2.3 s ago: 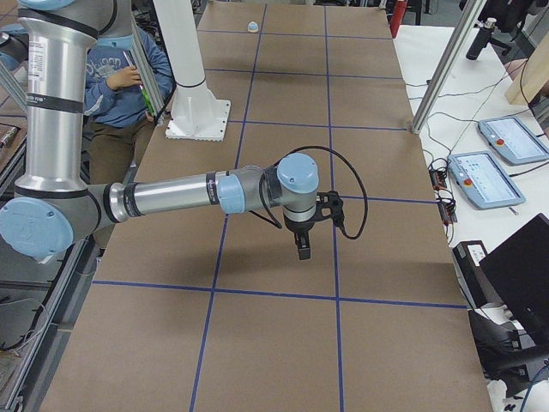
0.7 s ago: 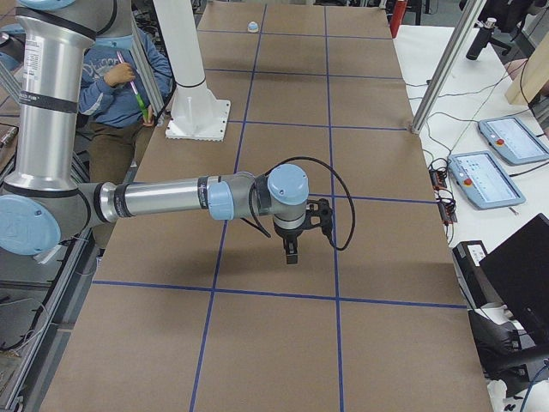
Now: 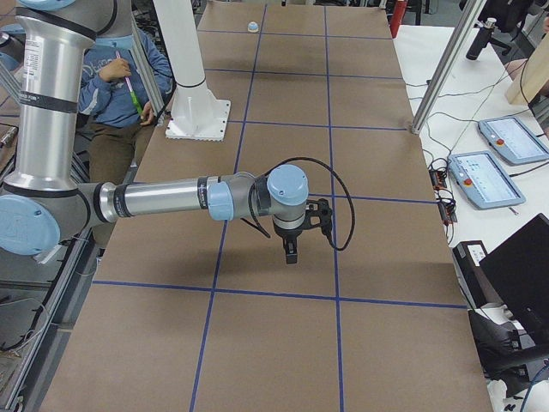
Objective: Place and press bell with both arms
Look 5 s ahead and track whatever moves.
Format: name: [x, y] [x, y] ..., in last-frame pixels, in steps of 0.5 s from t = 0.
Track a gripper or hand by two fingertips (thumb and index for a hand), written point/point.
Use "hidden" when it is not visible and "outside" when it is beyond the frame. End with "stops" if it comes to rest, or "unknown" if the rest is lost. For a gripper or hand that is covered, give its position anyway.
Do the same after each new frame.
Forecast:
robot's left gripper: [283, 2]/[280, 8] [275, 16]/[273, 22] [268, 19]/[264, 25] [262, 15]/[260, 23] [256, 17]/[257, 24] [250, 17]/[252, 24] [251, 19]/[252, 25] [252, 23]/[253, 29] [251, 26]/[251, 32] [249, 27]/[249, 34] [247, 29]/[247, 33]

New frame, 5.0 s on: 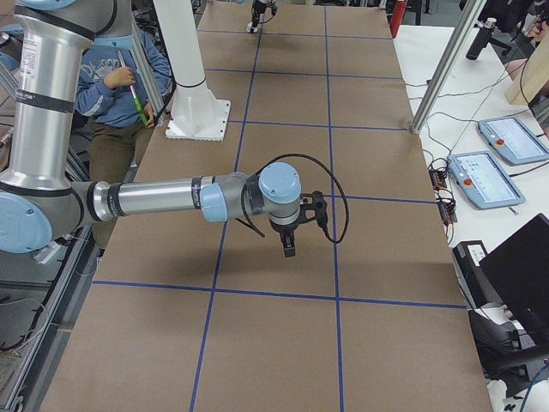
small blue and white bell: [253, 27] [265, 34] [278, 41] [290, 48] [298, 74] [304, 102] [307, 117] [308, 123] stops
hand on the left: [129, 68]/[135, 73] [92, 65]/[98, 70] [56, 62]/[62, 68] [20, 60]/[25, 66] [15, 59]/[21, 65] stops
robot's left gripper: [247, 29]/[247, 33] [245, 27]/[245, 30] [259, 36]/[258, 39] [283, 50]/[282, 53] [297, 71]/[295, 73] [305, 101]/[303, 107] [304, 120]/[302, 129] [305, 122]/[304, 131] [309, 120]/[308, 129] stops

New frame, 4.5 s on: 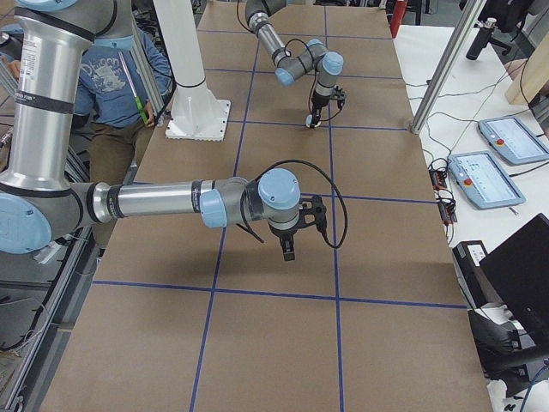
hand on the left: [16, 60]/[21, 66] [16, 59]/[21, 65] [14, 58]/[15, 60] [13, 58]/[8, 56] [13, 59]/[5, 56] [14, 61]/[5, 59] [18, 61]/[8, 60] [29, 57]/[20, 57] [40, 54]/[32, 54] [58, 52]/[49, 51] [96, 54]/[95, 58]
robot's left gripper: [310, 120]/[309, 129] [309, 120]/[308, 129] [308, 121]/[308, 130] [309, 120]/[308, 130] [310, 118]/[309, 129] [314, 106]/[313, 116] [307, 78]/[305, 85] [302, 54]/[300, 61] [300, 44]/[298, 50] stops
robot's right gripper: [284, 224]/[289, 253] [284, 225]/[289, 253] [284, 225]/[289, 253] [284, 224]/[289, 253] [286, 223]/[291, 252] [293, 210]/[301, 237] [312, 168]/[316, 192] [311, 131]/[312, 151] [307, 114]/[306, 129] [312, 114]/[312, 118] [312, 116]/[312, 116]

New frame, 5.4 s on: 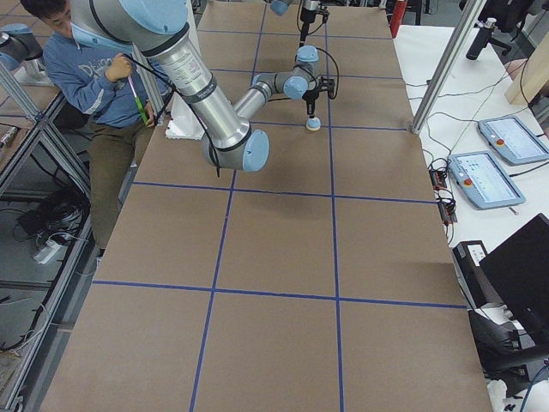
hand on the left: [128, 57]/[134, 64] [128, 57]/[134, 65] [128, 58]/[134, 65] [128, 65]/[134, 73] [128, 73]/[135, 80] [130, 82]/[137, 88] [139, 98]/[146, 103] [144, 109]/[151, 114] [142, 116]/[151, 118] stops
robot's left gripper: [300, 43]/[298, 49] [300, 43]/[298, 49] [300, 43]/[298, 49] [300, 43]/[298, 49] [300, 43]/[298, 49] [302, 36]/[299, 42] [301, 14]/[297, 21] outside/[289, 4] outside/[289, 1] stops
robot's right gripper: [312, 117]/[312, 117] [312, 119]/[312, 119] [312, 119]/[312, 119] [313, 116]/[313, 116] [314, 119]/[314, 119] [311, 151]/[311, 151] [301, 203]/[303, 213] [286, 242]/[291, 270] [284, 251]/[287, 281] [284, 249]/[286, 278] [288, 243]/[290, 272]

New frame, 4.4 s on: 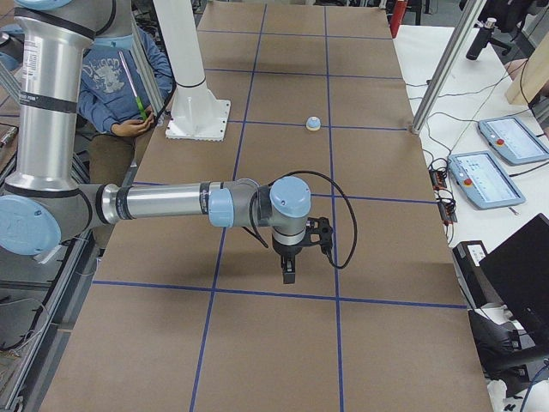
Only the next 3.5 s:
hand on the right: [145, 113]/[147, 125] [144, 110]/[146, 122] [144, 107]/[146, 119] [140, 101]/[143, 113] [132, 89]/[136, 102] [124, 78]/[129, 91] [118, 69]/[123, 82] [115, 64]/[120, 78]

